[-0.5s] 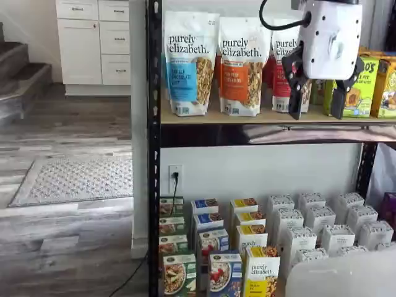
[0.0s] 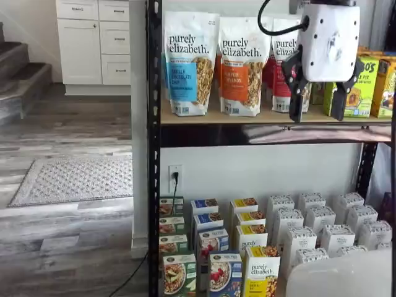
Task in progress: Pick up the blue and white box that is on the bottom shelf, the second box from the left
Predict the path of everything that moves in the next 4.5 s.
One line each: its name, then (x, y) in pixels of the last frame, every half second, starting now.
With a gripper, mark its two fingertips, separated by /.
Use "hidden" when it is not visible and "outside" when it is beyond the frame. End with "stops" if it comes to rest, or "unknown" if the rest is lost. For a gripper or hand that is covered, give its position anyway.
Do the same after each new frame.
black two-finger gripper on white body: (296, 121)/(337, 120) (287, 143)/(327, 141) (278, 165)/(316, 161) (268, 185)/(304, 182) (256, 207)/(290, 204) (247, 225)/(280, 222) (238, 240)/(269, 237) (233, 249)/(264, 246) (230, 255)/(260, 251) (228, 260)/(256, 257)

